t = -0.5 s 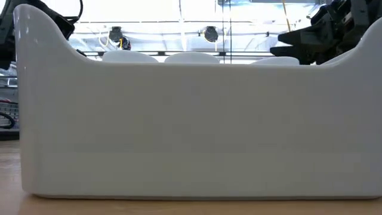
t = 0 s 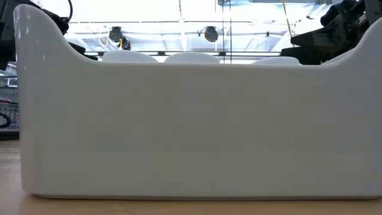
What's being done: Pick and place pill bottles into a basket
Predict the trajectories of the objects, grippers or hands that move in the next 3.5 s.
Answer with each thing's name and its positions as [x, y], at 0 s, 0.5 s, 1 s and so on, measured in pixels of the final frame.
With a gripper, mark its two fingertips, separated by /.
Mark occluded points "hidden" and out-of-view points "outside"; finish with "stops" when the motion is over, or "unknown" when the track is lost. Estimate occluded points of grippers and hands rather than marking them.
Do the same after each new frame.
left gripper: [85, 50]/[98, 59] [78, 42]/[88, 52] [70, 35]/[78, 46] [63, 28]/[68, 39] stops
right gripper: [291, 41]/[281, 53] [293, 42]/[284, 53] [295, 44]/[288, 54] [297, 46]/[291, 55] stops

